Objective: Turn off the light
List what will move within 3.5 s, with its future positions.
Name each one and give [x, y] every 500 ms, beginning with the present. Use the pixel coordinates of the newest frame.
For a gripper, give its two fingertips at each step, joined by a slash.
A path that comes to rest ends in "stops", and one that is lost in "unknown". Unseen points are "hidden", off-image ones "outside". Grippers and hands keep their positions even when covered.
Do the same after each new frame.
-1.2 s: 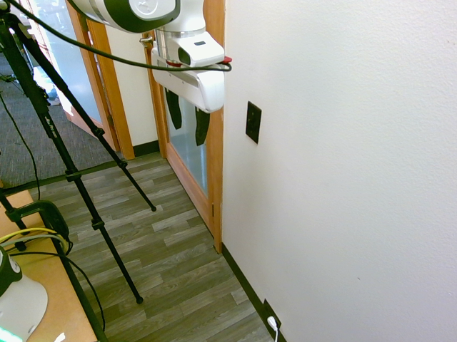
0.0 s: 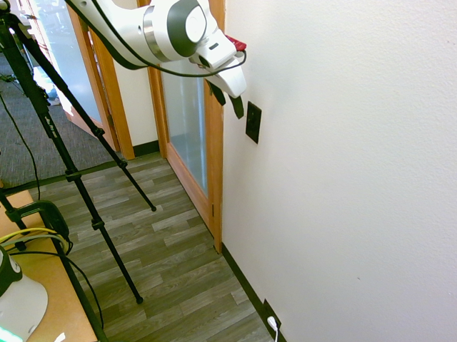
gripper: [240, 116]/[225, 105] [249, 120]/[236, 109] [258, 120]/[245, 109] [256, 118]/[247, 111] [253, 116]/[250, 114] [251, 118]/[251, 118] [247, 121]/[247, 121] [228, 121]/[228, 121]

